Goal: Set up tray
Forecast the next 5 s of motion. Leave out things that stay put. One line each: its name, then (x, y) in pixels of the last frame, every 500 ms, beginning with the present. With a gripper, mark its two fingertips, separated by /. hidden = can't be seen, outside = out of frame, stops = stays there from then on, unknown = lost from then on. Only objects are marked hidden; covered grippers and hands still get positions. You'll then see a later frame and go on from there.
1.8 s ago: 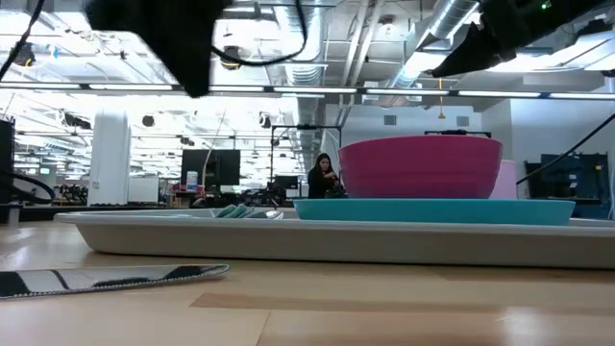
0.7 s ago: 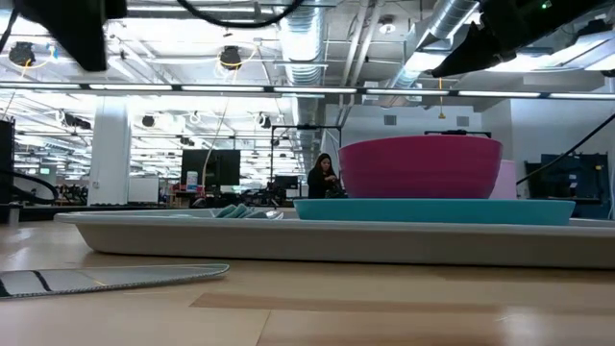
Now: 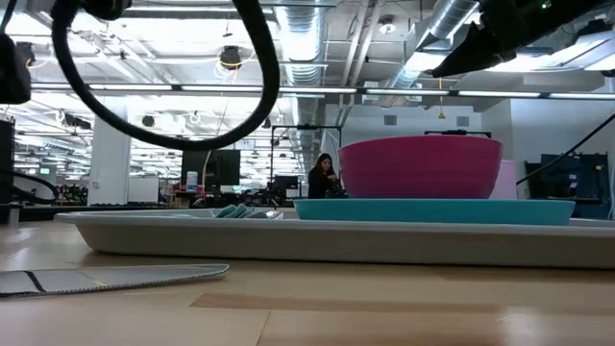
table knife with teal handle: (67, 281) (67, 267) (63, 268) (60, 272) (62, 272) (63, 272) (63, 272) (50, 282) (43, 281) (38, 278) (32, 276)

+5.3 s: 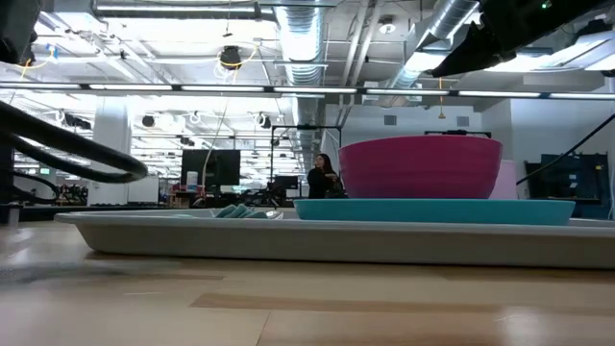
table knife with teal handle: (29, 275) (118, 302) (208, 329) (226, 332) (200, 322) (165, 308) (148, 311) (134, 319) (104, 297) (94, 293) (90, 297)
robot's left gripper: outside outside (145, 123)/(145, 122) (122, 134)/(122, 130) (30, 26)/outside outside outside outside outside (96, 249)/(96, 250) outside

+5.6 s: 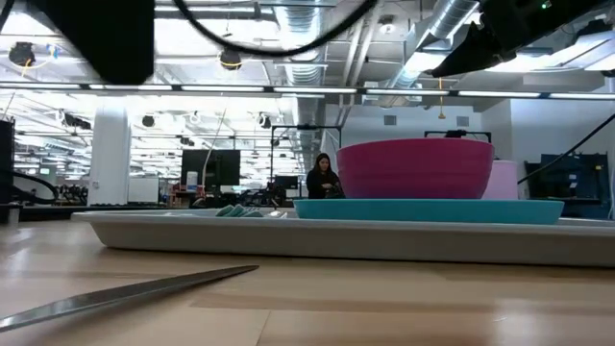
table knife with teal handle: (86, 302) (86, 302) (86, 302) (86, 302) (84, 298) (52, 266) (23, 198) (103, 92) (249, 134) (247, 131) (229, 126)
robot's left gripper: (128, 79)/(129, 78) (38, 174)/(62, 151) outside outside outside outside outside (111, 111)/(112, 111) (267, 135)/(269, 135) (245, 149)/(248, 149) (232, 118)/(234, 119)

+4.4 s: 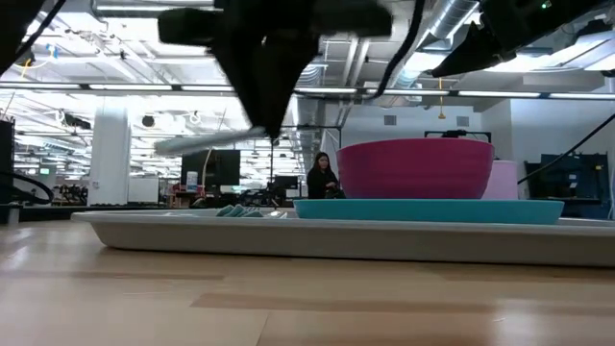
table knife with teal handle: (252, 134) (227, 120) (238, 150) (249, 180) (259, 210) (258, 204) (256, 198) (256, 197) (256, 198) (254, 199) (249, 210)
magenta bowl: (415, 172) (415, 172) (414, 172) (413, 171) (411, 171) (419, 172) (426, 173) stops
robot's left gripper: (261, 136)/(264, 136) (236, 126)/(238, 126) (220, 168)/(222, 168) (264, 182)/(265, 182) (268, 214)/(271, 215) (268, 215)/(272, 216) (271, 196)/(275, 197) (269, 195)/(273, 196) (265, 197)/(270, 198) (261, 198)/(266, 199) (260, 198)/(270, 199)

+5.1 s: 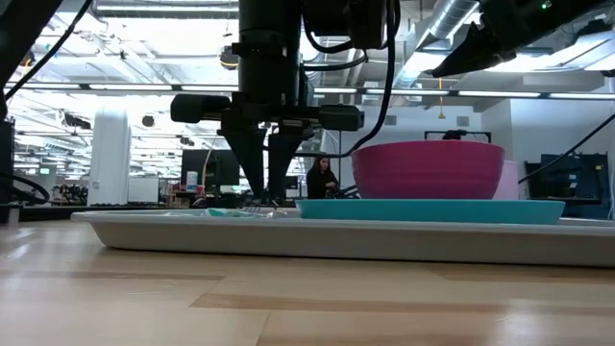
robot's left gripper: (260, 197)/(270, 199) (258, 171)/(269, 173) (314, 28)/(322, 27) (309, 8)/(316, 8) outside (171, 1)/outside (170, 54)/(170, 48) (152, 41)/(148, 36) (151, 62)/(149, 58) (150, 61)/(146, 57) (144, 98)/(140, 96)
robot's right gripper: (433, 72)/(433, 72) (433, 72)/(433, 72) (433, 72)/(433, 72) (433, 72)/(433, 72) (433, 71)/(433, 71) (436, 76)/(436, 76) (435, 75)/(435, 75) (424, 56)/(424, 56) (423, 74)/(423, 74) (435, 67)/(435, 67) (482, 63)/(482, 63)

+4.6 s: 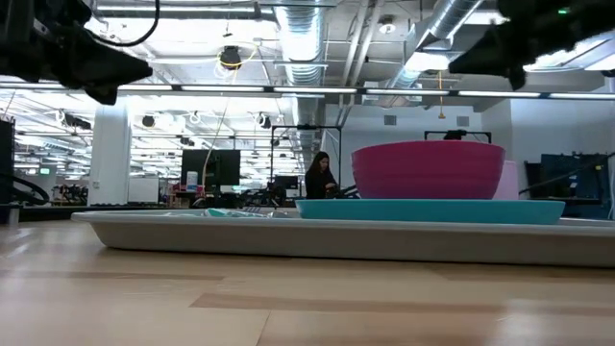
robot's left gripper: (150, 65)/(147, 61) (144, 98)/(140, 96) stops
robot's right gripper: (447, 66)/(447, 66) (485, 64)/(485, 64) stops

